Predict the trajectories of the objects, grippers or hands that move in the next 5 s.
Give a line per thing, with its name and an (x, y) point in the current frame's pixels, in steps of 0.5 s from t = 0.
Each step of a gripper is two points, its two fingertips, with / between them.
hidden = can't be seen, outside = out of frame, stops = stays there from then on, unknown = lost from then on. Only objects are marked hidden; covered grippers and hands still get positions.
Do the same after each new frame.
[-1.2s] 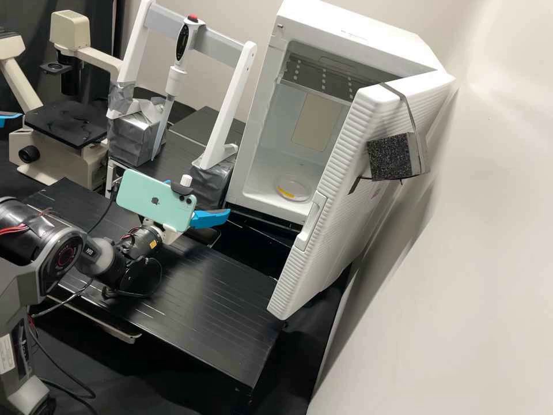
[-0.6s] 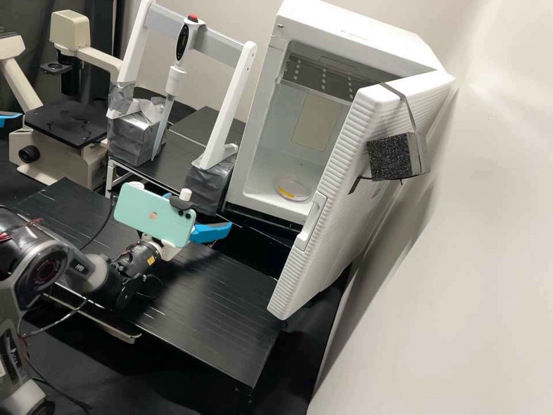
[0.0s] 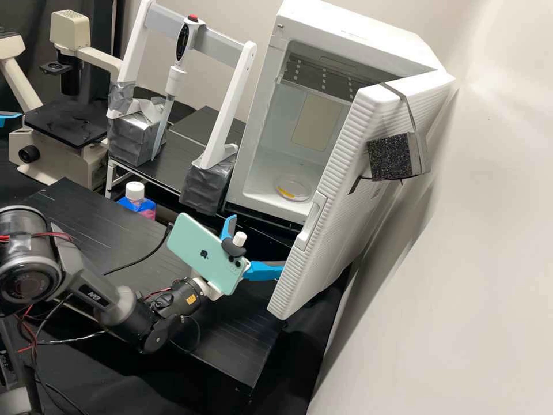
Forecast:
clear petri dish with yellow label: (293, 188) (293, 188) (293, 188) (293, 188) (293, 188) (293, 188) (293, 188) (293, 189) (293, 189) hidden (237, 216)
robot's right gripper: (293, 265)/(236, 219) (311, 230)/(253, 191) (326, 220)/(272, 184) (326, 212)/(272, 180) (311, 200)/(283, 183) (308, 200)/(280, 185) (311, 201)/(283, 186) (311, 201)/(283, 186) (307, 205)/(278, 189) (302, 214)/(272, 194) (275, 236)/(245, 214)

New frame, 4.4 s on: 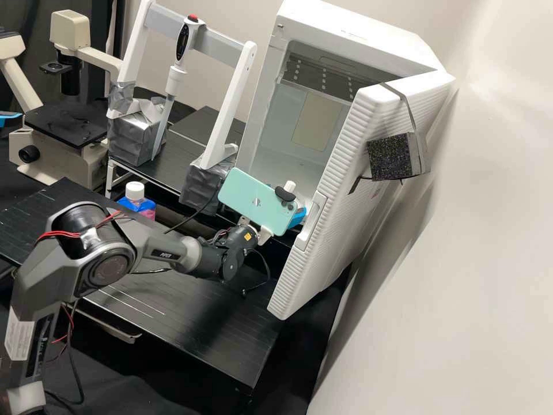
clear petri dish with yellow label: hidden hidden (209, 201) (139, 163) (84, 133) hidden hidden hidden hidden hidden hidden
robot's right gripper: (303, 210)/(275, 190) (282, 234)/(252, 213) (217, 203)/(181, 188) (142, 167)/(99, 160) (106, 126)/(63, 124) (102, 112)/(61, 110) (88, 114)/(50, 112) (83, 112)/(46, 110) (86, 112)/(50, 111) (91, 114)/(56, 113) (107, 115)/(40, 114)

